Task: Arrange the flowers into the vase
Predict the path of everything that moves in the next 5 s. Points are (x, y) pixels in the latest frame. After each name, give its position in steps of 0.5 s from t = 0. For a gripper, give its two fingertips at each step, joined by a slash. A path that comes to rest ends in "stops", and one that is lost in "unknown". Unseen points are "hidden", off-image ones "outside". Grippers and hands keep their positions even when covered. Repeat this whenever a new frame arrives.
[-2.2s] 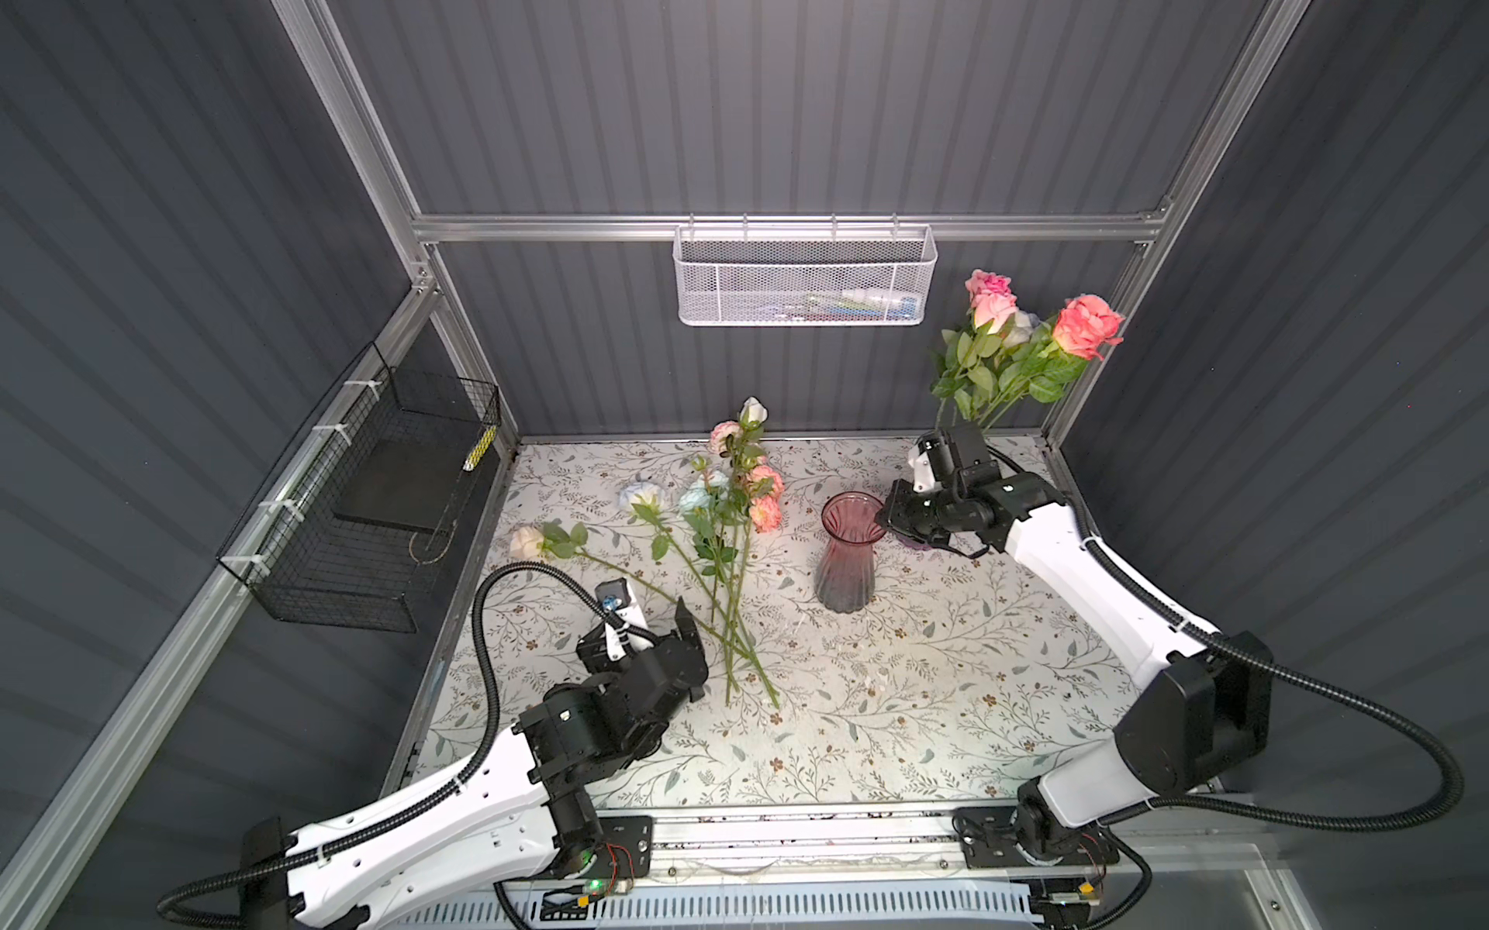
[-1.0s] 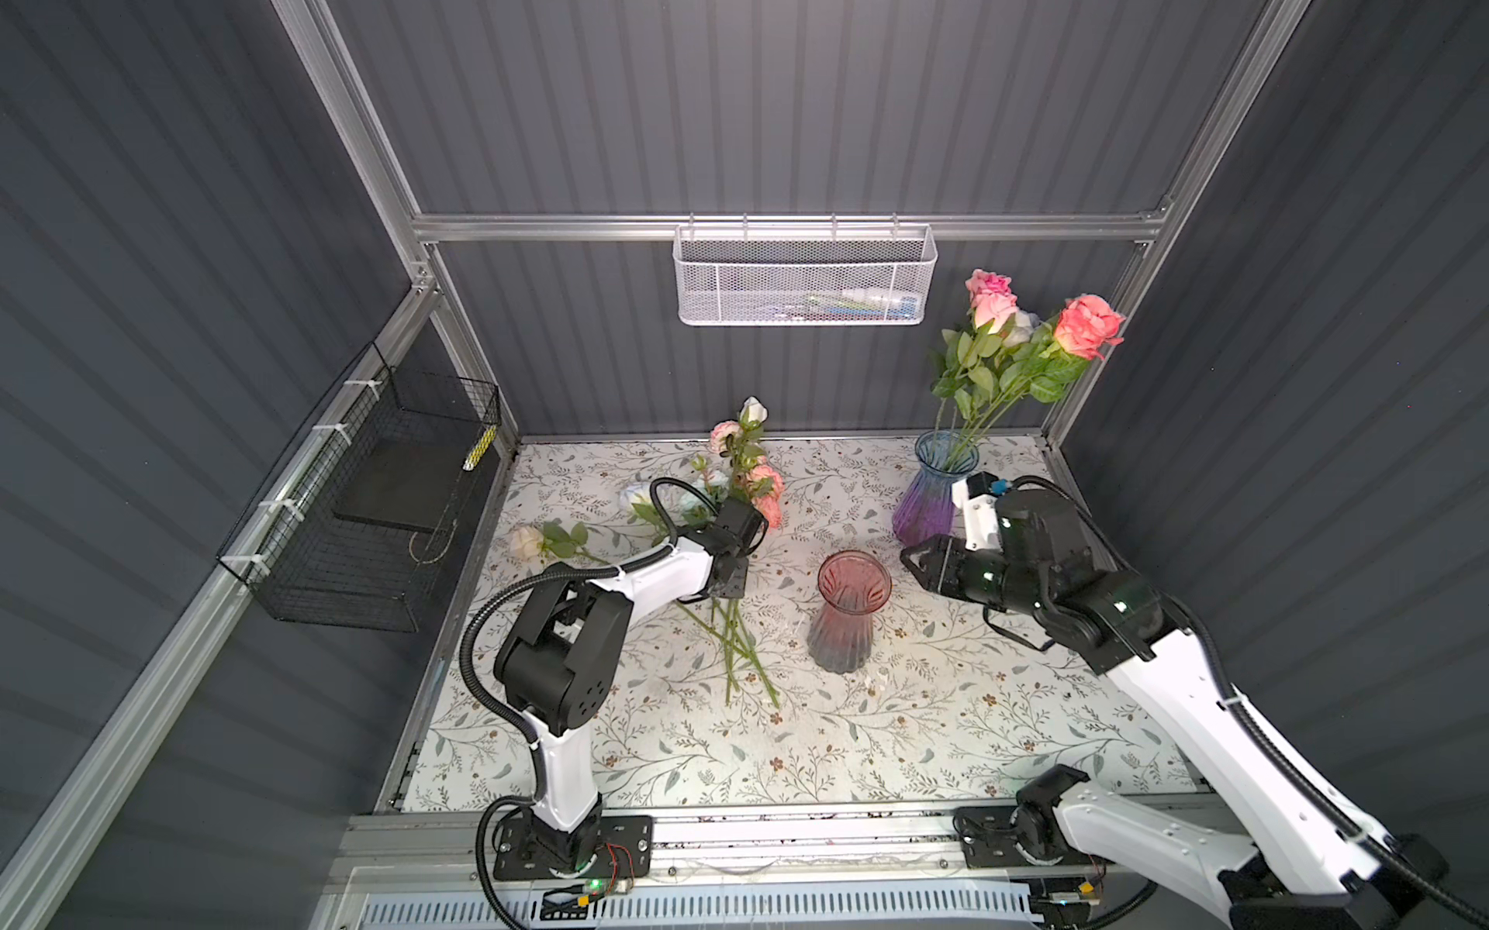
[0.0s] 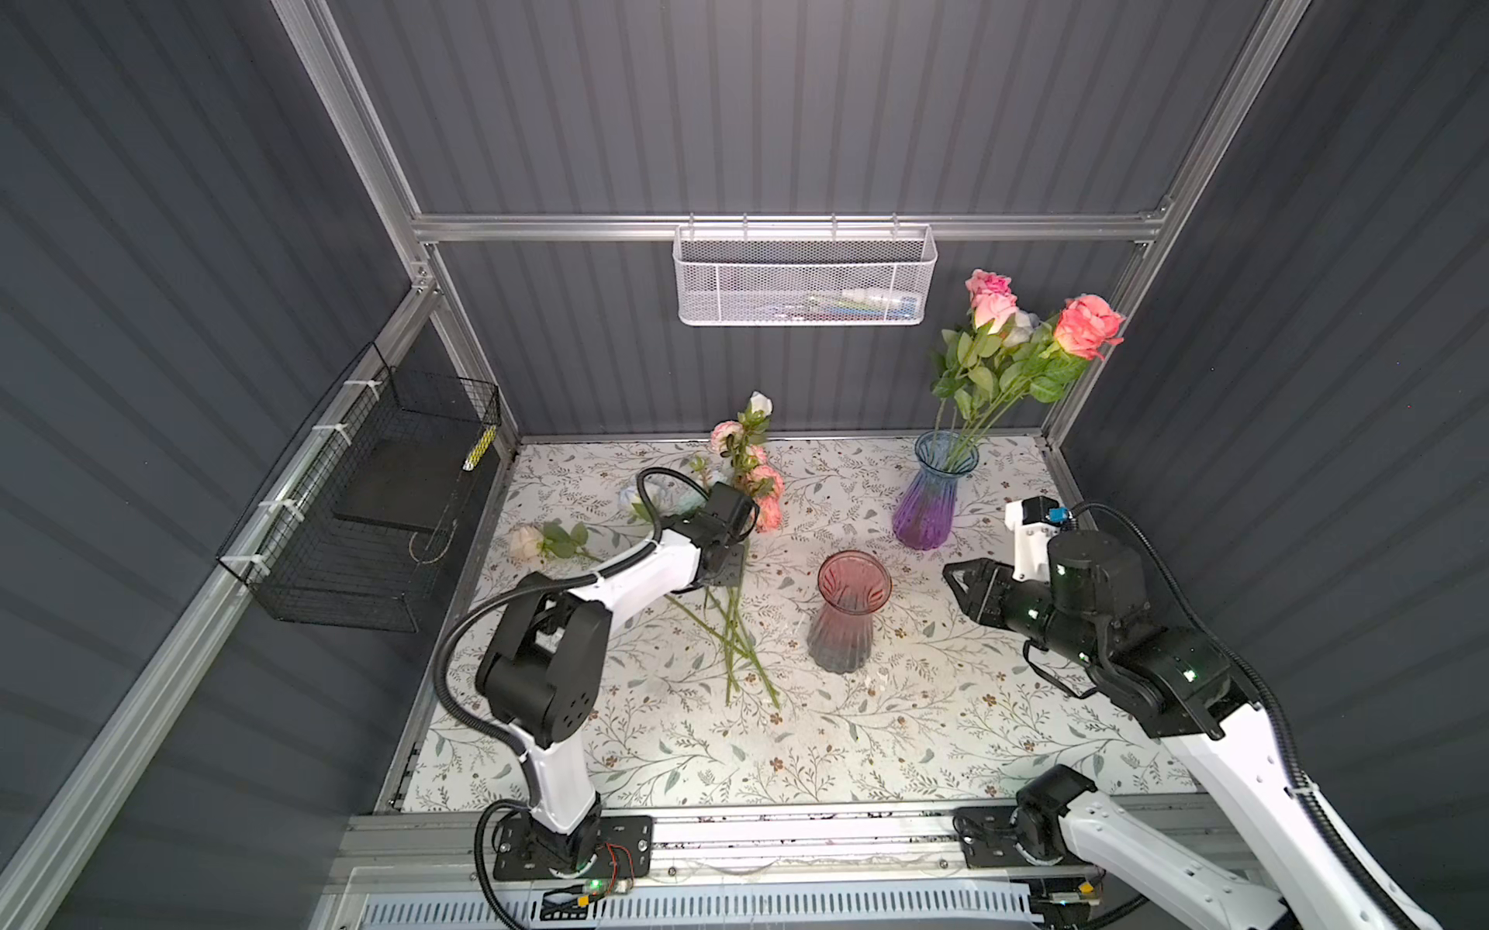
small white rose: (744, 525) (714, 458) (721, 500) (769, 430) (782, 402) (782, 402) (861, 355) (911, 378) (907, 458) (925, 491) (932, 511)
robot's left gripper: (711, 566)/(713, 566) (691, 556)/(694, 556) (701, 632)/(703, 633) (740, 579)/(742, 580) (758, 577)/(760, 578) (756, 576)/(758, 578) (687, 558)/(740, 581) (670, 561)/(728, 577) (674, 565)/(732, 578) (686, 566)/(743, 578) (694, 578)/(741, 580)
robot's right gripper: (944, 567)/(961, 571) (934, 556)/(951, 560) (902, 541)/(918, 544) (842, 494)/(862, 490) (773, 452)/(791, 449) (769, 447)/(770, 447) (812, 426)/(813, 426) (905, 428)/(906, 428) (880, 506)/(883, 505) (880, 529)/(889, 528) (887, 541)/(903, 539)

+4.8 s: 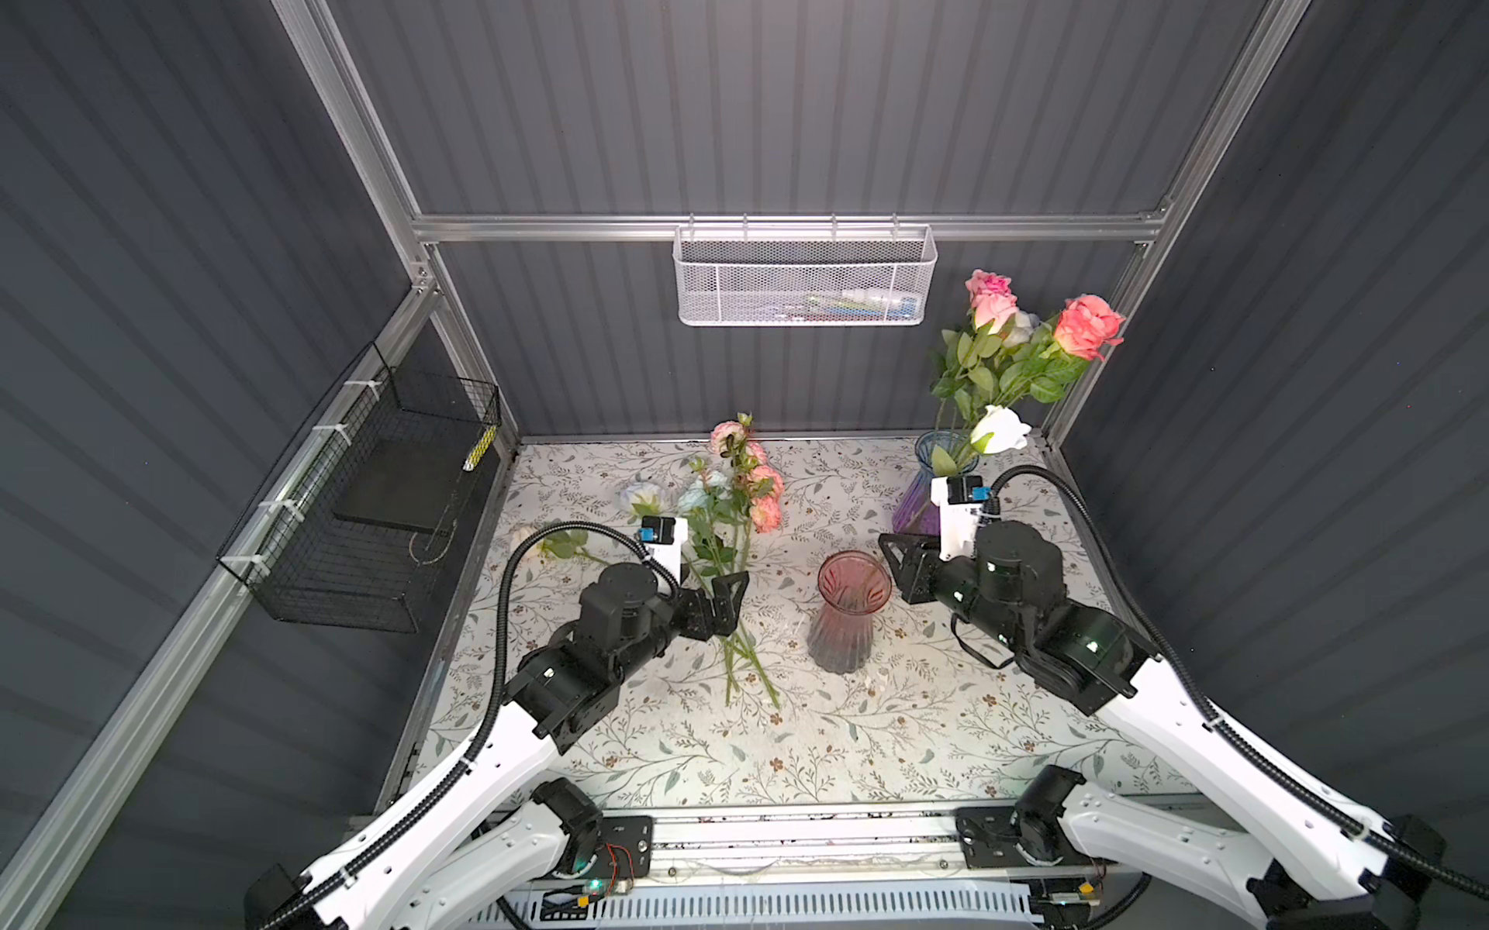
cream rose with broad leaves: (619, 581) (619, 581) (619, 581) (619, 581) (619, 576) (625, 549) (645, 504) (665, 460) (728, 445) (821, 451) (819, 453)
robot's left gripper: (691, 568)/(747, 576) (684, 588)/(717, 583) (623, 581)/(659, 557) (645, 599)/(663, 582) (653, 595)/(657, 591) (638, 569)/(641, 568) (641, 533)/(644, 532) (659, 514)/(663, 513) (782, 546)/(785, 548) (800, 560)/(803, 562) (792, 558)/(806, 569)
robot's right gripper: (881, 536)/(895, 534) (898, 550)/(914, 548) (918, 568)/(935, 565) (931, 582)/(950, 578) (937, 582)/(957, 578) (937, 581)/(956, 578) (931, 580)/(950, 577) (934, 569)/(953, 564) (856, 521)/(877, 510) (819, 503)/(836, 494) (805, 494)/(806, 493)

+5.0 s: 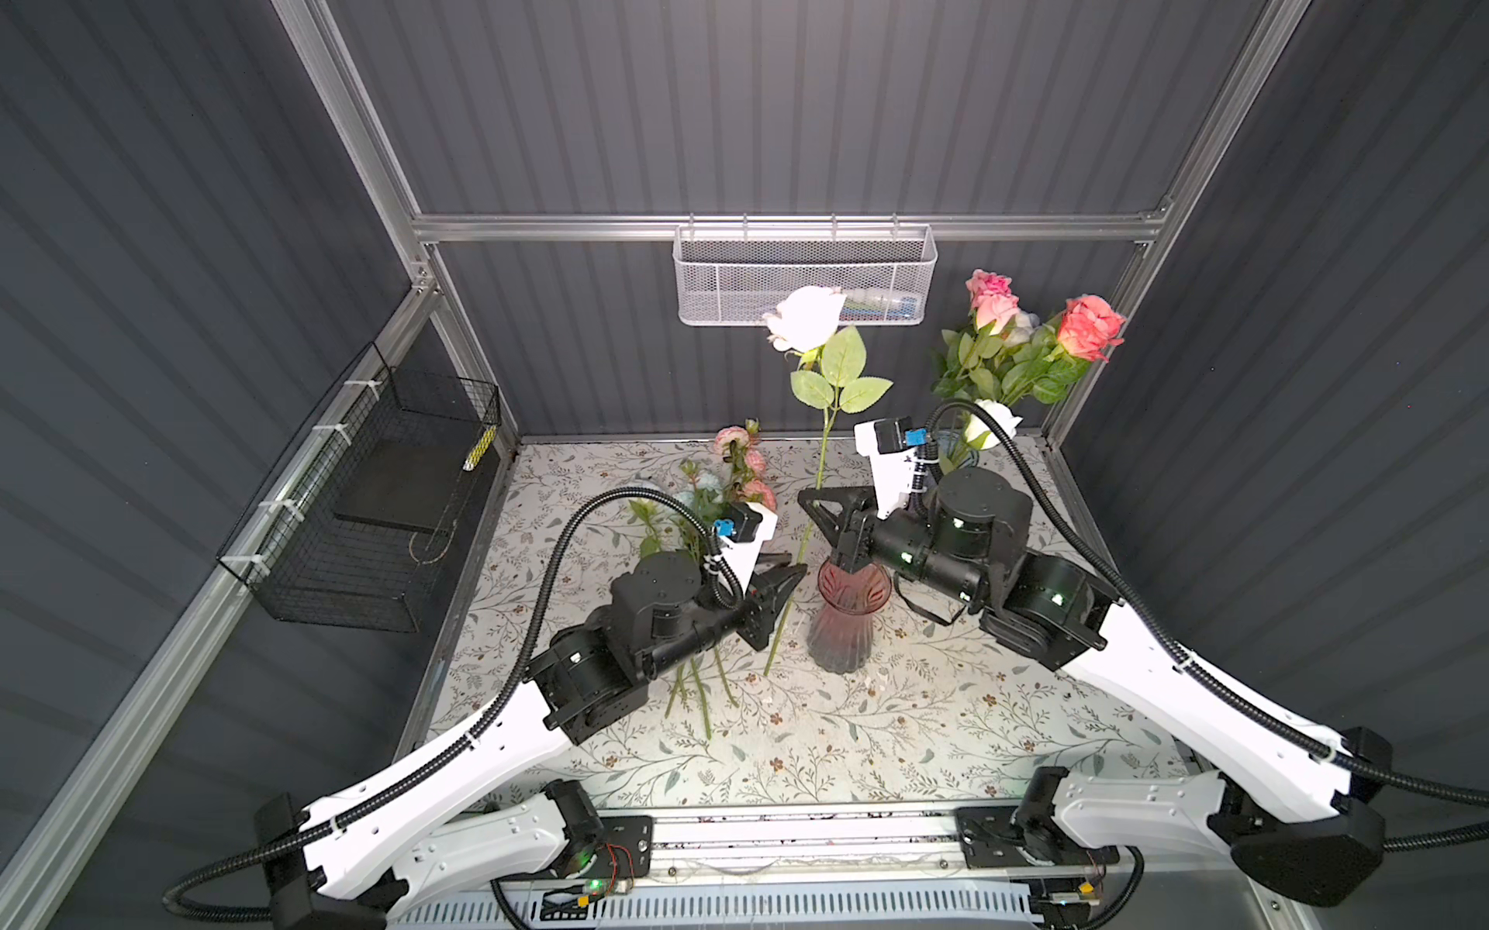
cream rose with broad leaves: (819, 453) (886, 384) (870, 421) (853, 458) (834, 488) stops
robot's left gripper: (792, 558)/(806, 569) (669, 552)/(737, 576) (645, 565)/(715, 579) (653, 568)/(722, 583) (655, 571)/(724, 585) (660, 572)/(729, 583) (654, 570)/(718, 573) (618, 570)/(668, 560) (641, 583)/(663, 575) (664, 588)/(684, 582) (668, 587)/(670, 586)
robot's right gripper: (805, 494)/(806, 493) (868, 436)/(870, 435) (893, 431)/(895, 431) (858, 494)/(861, 493) (851, 514)/(860, 511) (856, 510)/(871, 505) (891, 488)/(917, 476) (992, 497)/(1025, 485) (1028, 527)/(1060, 519) (1024, 563)/(1055, 561) (1017, 563)/(1048, 561)

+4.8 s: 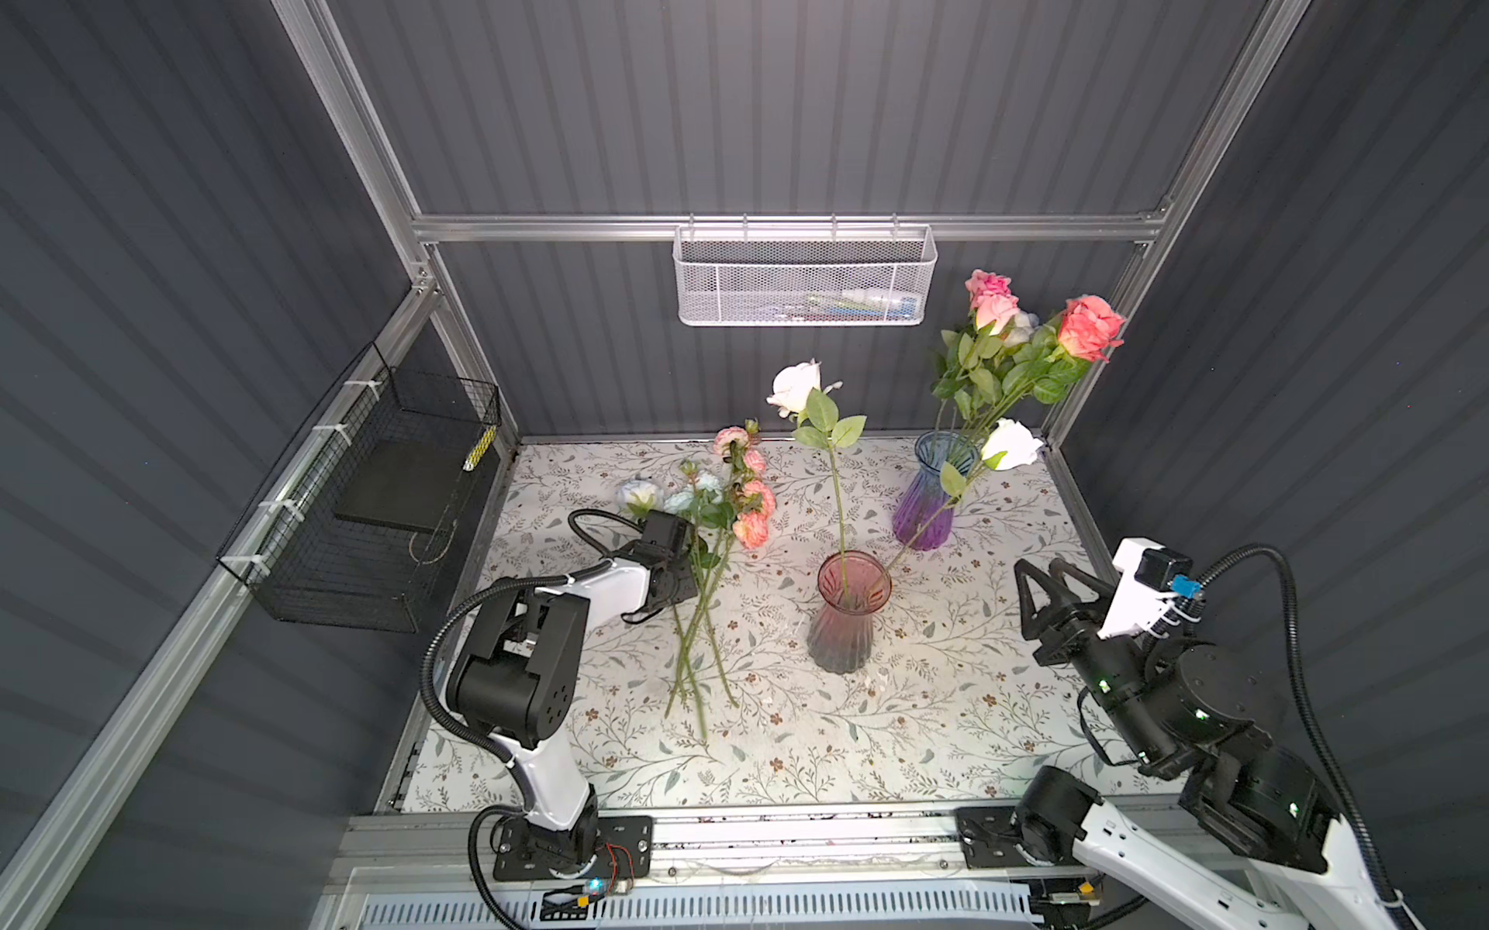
large bluish-white rose: (670, 600) (657, 528) (719, 462) (838, 405) (919, 339) (917, 421) (893, 491) stops
robot's left gripper: (670, 588)/(674, 587) (660, 533)/(662, 533) (715, 481)/(717, 482) (836, 468)/(838, 470) (911, 396)/(914, 397) (909, 464)/(911, 466) (889, 511)/(897, 517) (849, 506)/(878, 527) (633, 593)/(696, 581) (644, 596)/(672, 585) (683, 587)/(699, 583)
robot's right gripper: (1022, 564)/(1052, 562) (966, 569)/(1009, 565) (953, 578)/(1014, 580) (953, 580)/(1012, 582) (954, 580)/(1013, 582) (965, 581)/(1022, 584) (957, 585)/(1014, 588) (947, 586)/(1004, 588) (931, 596)/(987, 594) (947, 592)/(985, 592) (955, 609)/(975, 611)

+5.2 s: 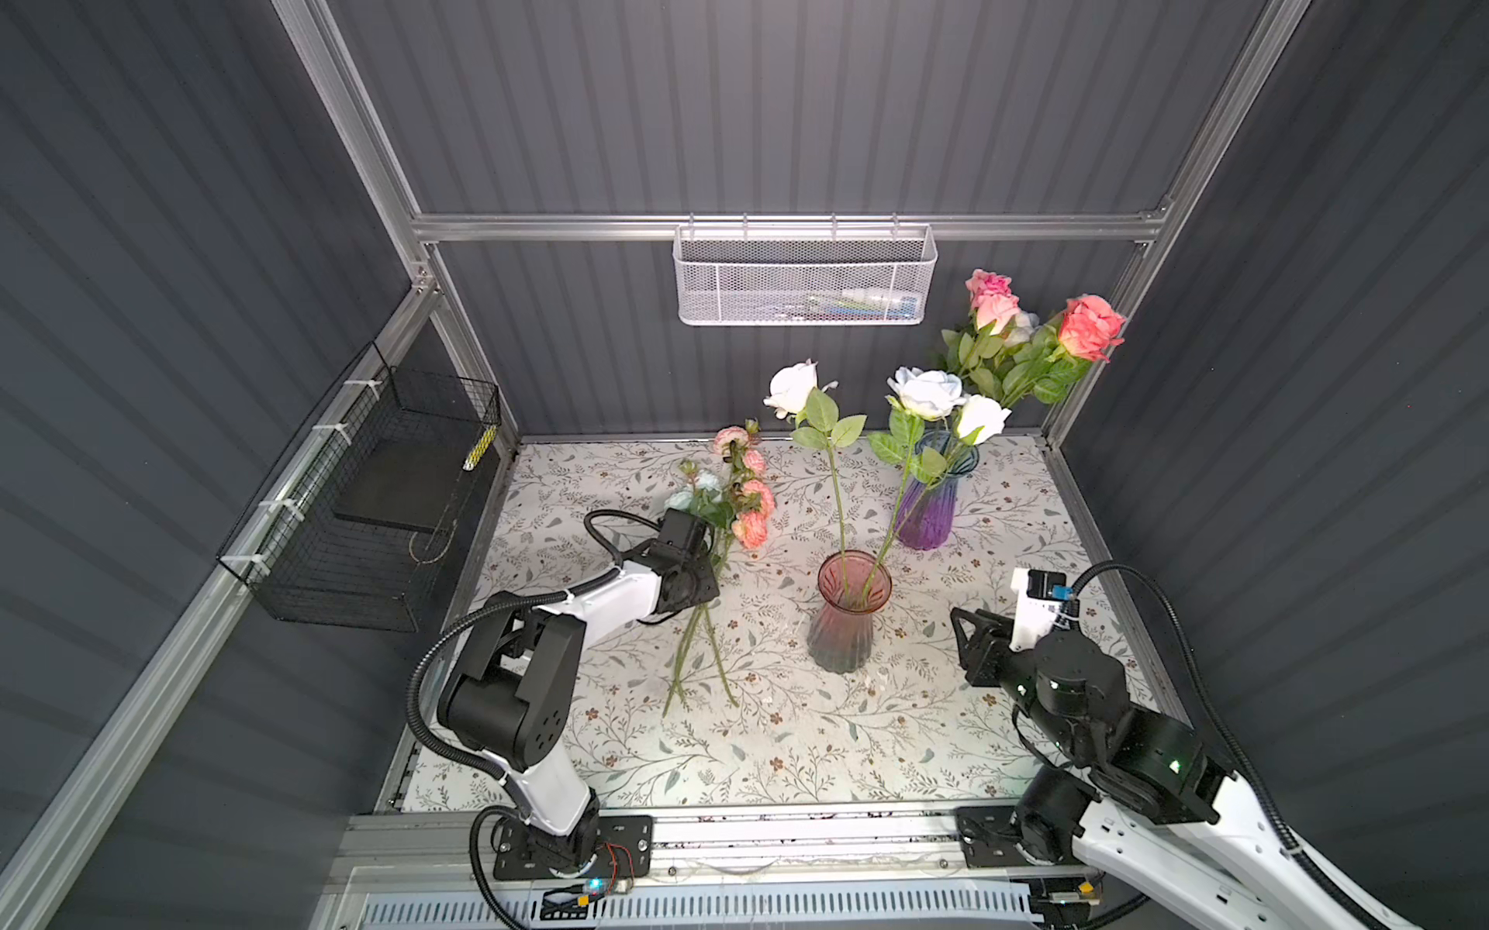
light blue flower spray: (700, 563) (700, 563) (700, 563) (700, 563) (700, 559) (724, 527) (753, 488) (783, 449) (782, 441) (775, 439) (806, 424)
robot's left gripper: (692, 590)/(707, 585) (697, 591)/(707, 588) (703, 569)/(704, 569) (695, 592)/(712, 586) (703, 589)/(707, 589) (691, 547)/(695, 546) (717, 529)/(720, 530) (764, 533)/(767, 536) (765, 540)/(767, 543) (761, 540)/(764, 542) (733, 527)/(769, 554)
robot's right gripper: (953, 610)/(973, 611) (949, 610)/(970, 611) (942, 609)/(963, 610) (938, 607)/(959, 608) (935, 608)/(955, 609) (935, 602)/(955, 602) (903, 561)/(926, 554) (789, 528)/(815, 512) (754, 513)/(768, 505) stops

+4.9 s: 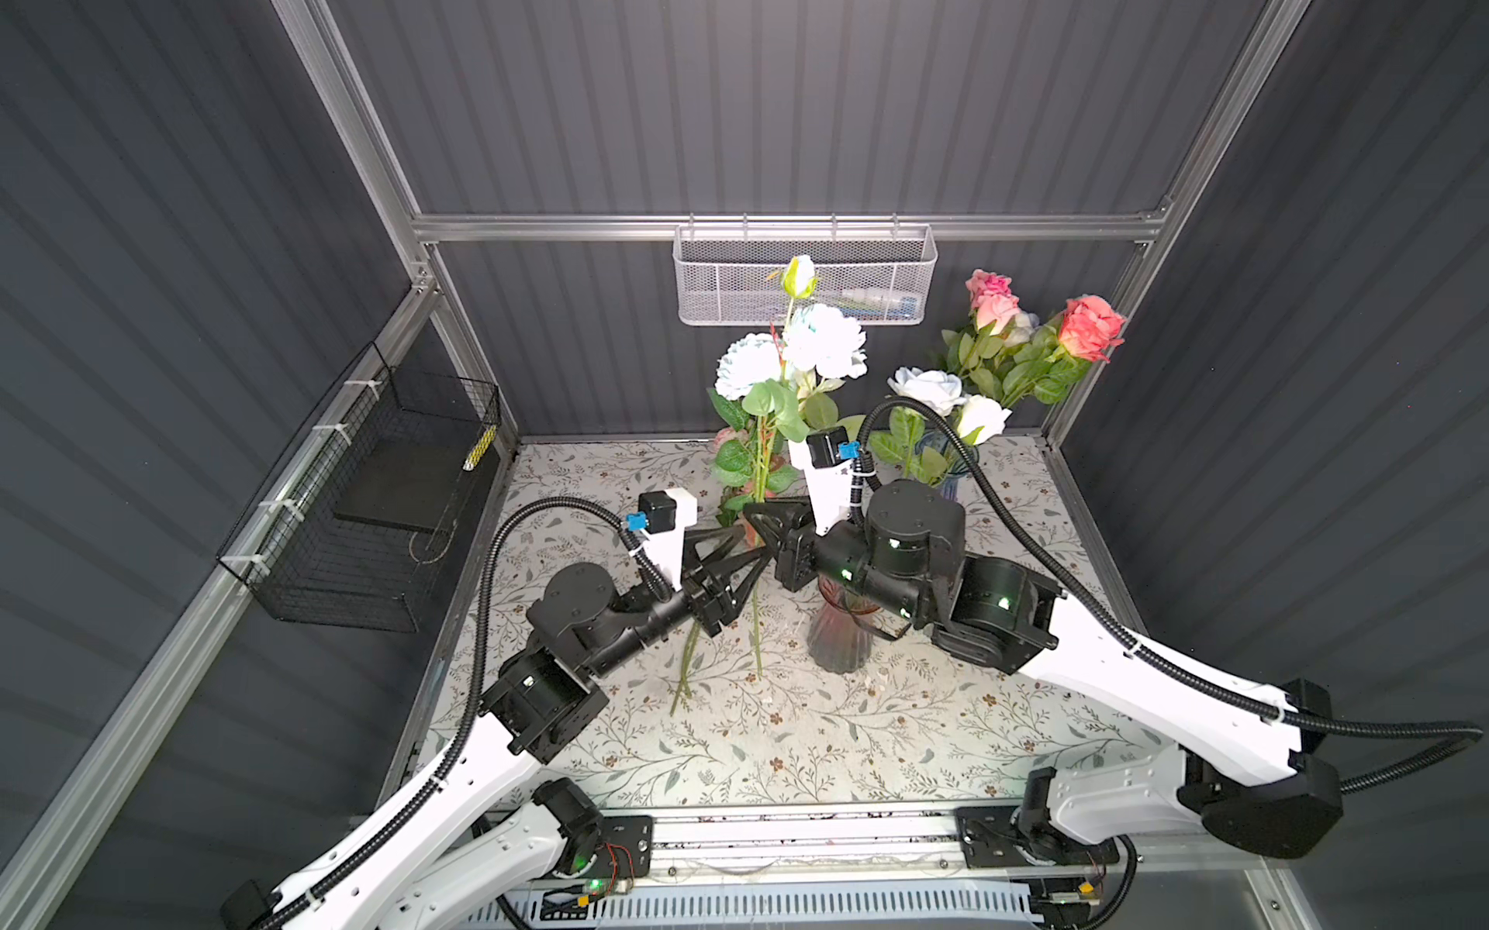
light blue flower spray: (777, 437) (920, 374) (930, 405) (897, 467) (882, 493) (865, 498) (854, 496) stops
robot's left gripper: (745, 530)/(770, 551) (663, 542)/(710, 566) (658, 548)/(709, 566) (663, 552)/(714, 569) (671, 554)/(722, 569) (675, 554)/(725, 569) (677, 554)/(729, 564) (669, 581)/(709, 580) (684, 596)/(720, 596) (713, 569)/(731, 572) (720, 572)/(722, 573)
robot's right gripper: (751, 505)/(755, 503) (831, 445)/(836, 443) (885, 447)/(890, 446) (864, 520)/(871, 519) (853, 538)/(866, 536) (850, 549)/(868, 545) (863, 561)/(882, 556) (927, 569)/(938, 567) (977, 594)/(996, 596) stops

